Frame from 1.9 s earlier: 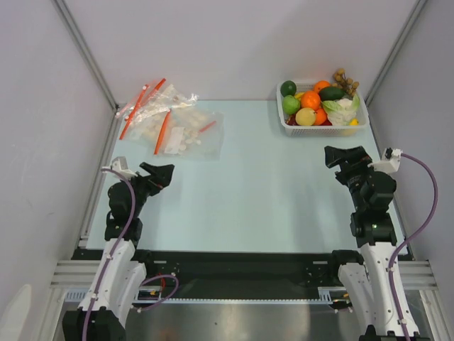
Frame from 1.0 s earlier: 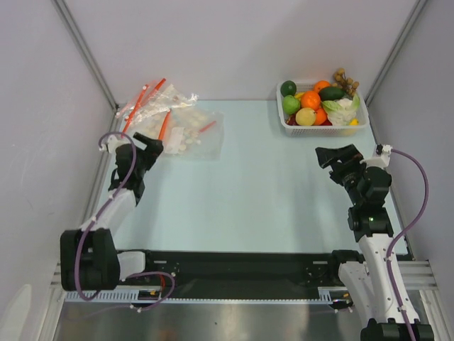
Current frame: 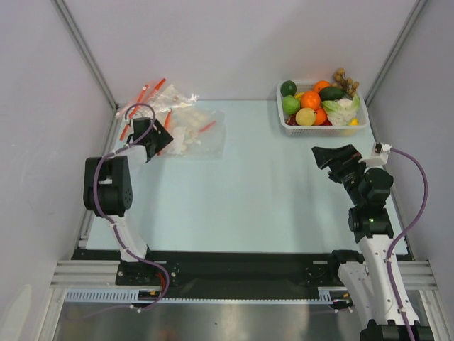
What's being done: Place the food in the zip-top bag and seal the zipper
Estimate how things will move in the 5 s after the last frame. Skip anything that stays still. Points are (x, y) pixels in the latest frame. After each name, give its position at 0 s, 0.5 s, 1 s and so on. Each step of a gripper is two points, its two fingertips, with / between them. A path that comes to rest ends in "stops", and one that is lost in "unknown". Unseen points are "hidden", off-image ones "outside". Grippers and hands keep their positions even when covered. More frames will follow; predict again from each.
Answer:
clear zip-top bag with red zipper: (193, 134) (209, 135) (225, 150) (248, 171) (251, 172) (252, 173) (252, 173) (253, 171) (253, 170) (253, 154) (239, 166)
robot's left gripper: (159, 148)/(171, 138) (177, 144)/(177, 144) (199, 149)/(199, 149) (206, 172)/(222, 170) (178, 168)/(197, 160) (173, 171)/(190, 161) (172, 170)/(189, 161) (172, 170)/(189, 161) (174, 170)/(191, 161) (203, 172)/(221, 172) (211, 169)/(230, 173)
robot's right gripper: (314, 147)/(328, 158) (313, 147)/(326, 157) (293, 154)/(306, 161) (257, 168)/(274, 165) (225, 183)/(238, 173) (237, 191)/(246, 181) (232, 196)/(241, 184) (237, 193)/(243, 184) (243, 186)/(243, 186) (249, 165)/(249, 165) (237, 177)/(237, 177)

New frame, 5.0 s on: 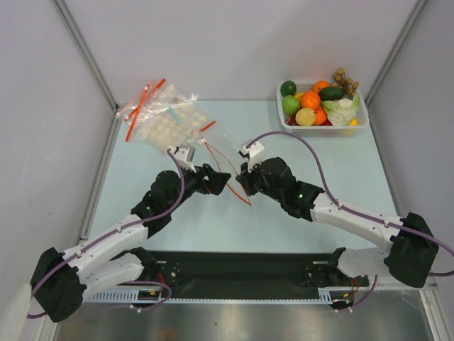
clear zip-top bag with red zipper: (240, 166) (233, 169) (234, 169) (234, 169) (230, 166) (228, 165) (227, 165) (224, 165) stops
robot's left gripper: (211, 169)/(230, 174) (219, 170)/(219, 170) (228, 168)/(228, 168) (225, 170)/(225, 170) (224, 165)/(227, 166) (217, 162)/(233, 169) (230, 169)/(230, 169) stops
robot's right gripper: (237, 177)/(237, 177) (237, 179)/(237, 179) (239, 177)/(249, 171) (258, 166)/(258, 166) (259, 167)/(259, 167) (257, 167)/(257, 167) (256, 170)/(256, 170) (255, 171)/(266, 171) (275, 155)/(291, 154) (292, 151)/(312, 155) (310, 131)/(330, 141)

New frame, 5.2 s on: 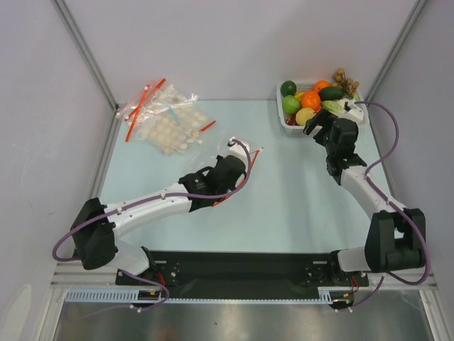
clear zip-top bag with red zipper: (222, 163) (221, 162) (221, 162) (221, 162) (221, 162) (229, 162) (239, 163) (246, 167) (250, 169) (253, 170) (248, 166)
round yellow pear: (306, 117) (306, 117) (306, 117) hidden (289, 123) (281, 144) (275, 163) (267, 169) (253, 177) (238, 185) (232, 185)
robot's left gripper: (230, 170)/(230, 170) (228, 169)/(228, 169) (228, 169)/(228, 169) (228, 169)/(228, 169) (229, 170)/(229, 170) (233, 170)/(233, 170) (250, 163)/(250, 163) (257, 167)/(257, 167) (263, 166)/(263, 166) (256, 158)/(256, 158) (248, 155)/(248, 155)
robot's right gripper: (309, 121)/(329, 132) (301, 111)/(321, 121) (300, 110)/(319, 118) (298, 113)/(312, 118) (285, 117)/(302, 120) (279, 154)/(295, 152) (267, 164)/(282, 159) (263, 167)/(277, 161) (261, 168)/(276, 164) (263, 165)/(282, 160) (264, 164)/(281, 161)

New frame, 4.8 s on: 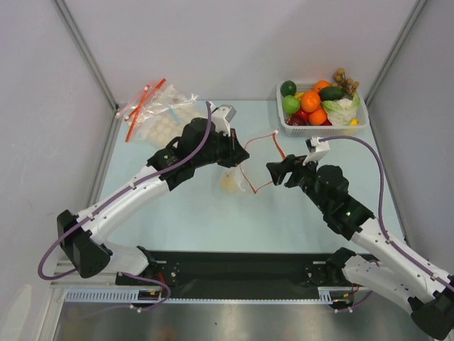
clear zip-top bag with red zipper: (248, 166) (248, 166) (245, 166) (232, 164) (228, 165) stops
round yellow pear: (231, 183) (235, 187) (233, 185) (222, 184) (220, 184) (221, 186) stops
white cauliflower with green leaves: (341, 111) (341, 111) (341, 111) (341, 111) (341, 111) hidden (348, 111) (348, 110) (351, 103) (326, 103) (290, 136)
robot's left gripper: (249, 155)/(249, 155) (244, 155)/(244, 155) (228, 160)/(228, 160) (219, 157)/(219, 157) (218, 157)/(218, 157) (219, 158)/(219, 158) (221, 159)/(221, 159) (220, 160)/(220, 160) (220, 160)/(220, 160) (223, 160)/(223, 160) (227, 161)/(227, 161)
robot's right gripper: (268, 163)/(284, 160) (268, 164)/(286, 162) (269, 162)/(290, 160) (302, 141)/(320, 148) (314, 113)/(334, 126) (330, 93)/(348, 108) (335, 94)/(352, 109) (348, 106)/(348, 106) (354, 99)/(354, 99) (330, 106)/(330, 106) (295, 134)/(295, 134)

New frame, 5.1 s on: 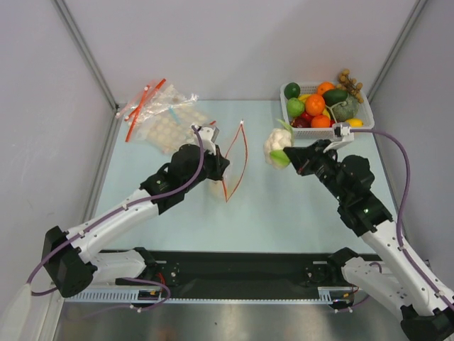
clear zip-top bag with red zipper: (228, 166) (230, 167) (233, 170) (237, 174) (235, 175) (239, 175) (245, 185) (236, 189) (224, 182) (221, 182) (227, 181)
round yellow pear: (219, 188) (219, 188) (221, 190) (224, 197) (215, 197) (216, 191) (230, 209) (216, 212) (203, 192) (202, 195) (213, 200)
white cauliflower with green leaves: (279, 147) (244, 171) (243, 166) (247, 163) (241, 171) (238, 175) (244, 192) (237, 199) (225, 187) (223, 188) (232, 188)
robot's left gripper: (228, 161)/(228, 161) (232, 163)/(232, 163) (235, 165)/(235, 165) (232, 164)/(232, 164) (234, 164)/(234, 164) (245, 171)/(245, 171) (248, 174)/(248, 174) (230, 165)/(230, 165) (224, 161)/(224, 161) (216, 159)/(216, 159) (214, 159)/(214, 159)
robot's right gripper: (287, 147)/(287, 147) (256, 171)/(256, 171) (253, 167)/(253, 167) (258, 162)/(258, 162) (248, 171)/(248, 171) (245, 174)/(245, 174) (242, 172)/(258, 167) (255, 164)/(270, 160) (247, 169)/(264, 166) (237, 183)/(249, 179) (244, 179)/(244, 179)

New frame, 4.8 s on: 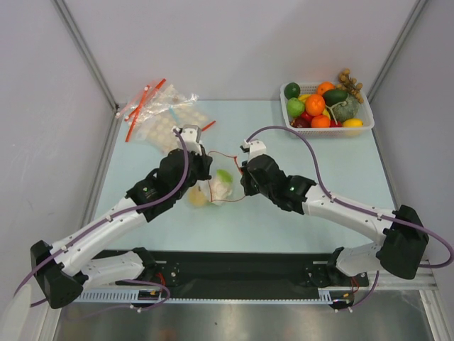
clear zip-top bag with red zipper: (219, 180) (245, 181) (249, 180) (242, 179) (241, 179) (241, 181) (235, 186) (228, 186) stops
round yellow pear: (199, 196) (241, 208) (245, 208) (231, 205) (230, 207) (227, 208) (214, 206) (204, 204) stops
white cauliflower with green leaves: (219, 187) (256, 191) (256, 187) (239, 183) (238, 186) (236, 186) (229, 187) (223, 189) stops
orange: (315, 105) (315, 105) (315, 105) (315, 105) (315, 105) (315, 105) (315, 105) (315, 105) (317, 104) (305, 111) (281, 131)
robot's left gripper: (211, 158)/(211, 158) (230, 165)/(230, 165) (215, 158)/(215, 158) (225, 166)/(225, 166) (224, 164)/(224, 164) (223, 163)/(223, 163) (218, 163)/(218, 163) (218, 163)/(218, 163) (219, 163)/(219, 163) (223, 165)/(223, 165) (224, 166)/(224, 166)
robot's right gripper: (242, 181)/(242, 181) (274, 161)/(274, 161) (266, 162)/(266, 162) (266, 163)/(267, 162) (269, 157)/(286, 155) (298, 122)/(318, 131) (302, 91)/(323, 102) (310, 101)/(329, 111) (308, 103)/(325, 112) (301, 94)/(320, 102) (276, 132)/(293, 133)

